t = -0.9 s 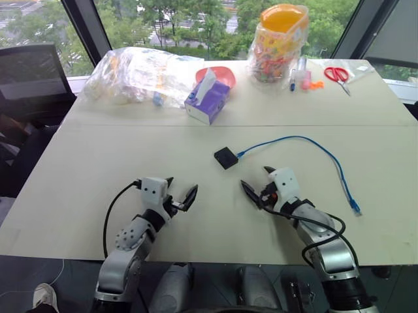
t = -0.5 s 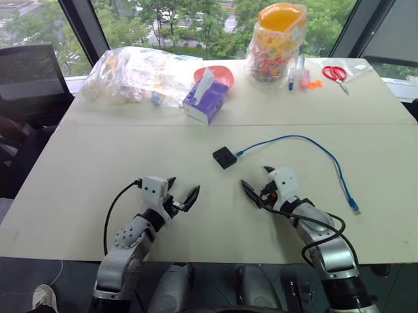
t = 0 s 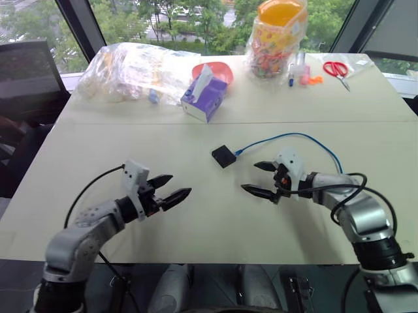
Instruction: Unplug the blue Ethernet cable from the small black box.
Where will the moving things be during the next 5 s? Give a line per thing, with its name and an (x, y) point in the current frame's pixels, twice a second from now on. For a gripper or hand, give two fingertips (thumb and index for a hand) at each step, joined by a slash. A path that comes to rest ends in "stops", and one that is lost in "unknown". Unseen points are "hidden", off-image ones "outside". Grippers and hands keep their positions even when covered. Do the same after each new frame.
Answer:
small black box: (225, 157) (219, 155) (216, 152) (212, 149) (206, 145) (202, 144) (199, 144) (194, 148) (189, 151) (186, 152) (182, 154)
blue Ethernet cable: (311, 147) (304, 142) (300, 142) (297, 143) (296, 148) (294, 151) (292, 152) (287, 155) (282, 158) (280, 158) (279, 159)
left gripper: (173, 175)/(192, 188) (166, 155)/(185, 168) (164, 156)/(183, 170) (162, 158)/(182, 171) (179, 144)/(199, 156) (191, 139)/(210, 152) (196, 139)/(209, 151) (194, 143)/(202, 153) (191, 147)/(194, 155) (188, 149)/(191, 156) (184, 151)/(186, 158)
right gripper: (253, 164)/(240, 186) (240, 128)/(238, 155) (232, 138)/(232, 154) (223, 147)/(226, 153) (218, 144)/(219, 149) (215, 142)/(216, 148) (212, 142)/(213, 152) (207, 146)/(208, 164) (201, 149)/(202, 177) (198, 150)/(198, 172) (203, 152)/(204, 163)
human hand: outside (415, 91)/(412, 99) (410, 87)/(405, 95) (404, 83)/(398, 91) (409, 83)/(400, 96) (409, 84)/(396, 97) stops

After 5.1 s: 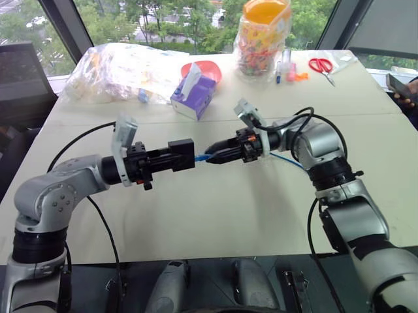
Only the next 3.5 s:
small black box: (182, 155) (182, 155) (183, 153) (183, 154) (182, 158) (180, 147) (202, 141) (204, 154)
blue Ethernet cable: (278, 159) (278, 160) (278, 159) (279, 160) (282, 159) (304, 146) stops
left gripper: (183, 151)/(185, 158) (184, 151)/(186, 158) (184, 150)/(187, 157) (185, 150)/(187, 158) (183, 154)/(186, 161) (180, 143)/(184, 151) (202, 137)/(209, 143) (201, 146)/(214, 157)
right gripper: (204, 152)/(205, 161) (204, 155)/(203, 164) (199, 153)/(198, 167) (199, 154)/(198, 164) (204, 156)/(203, 163) (234, 132)/(234, 136) (265, 114)/(246, 125) (255, 135)/(237, 145)

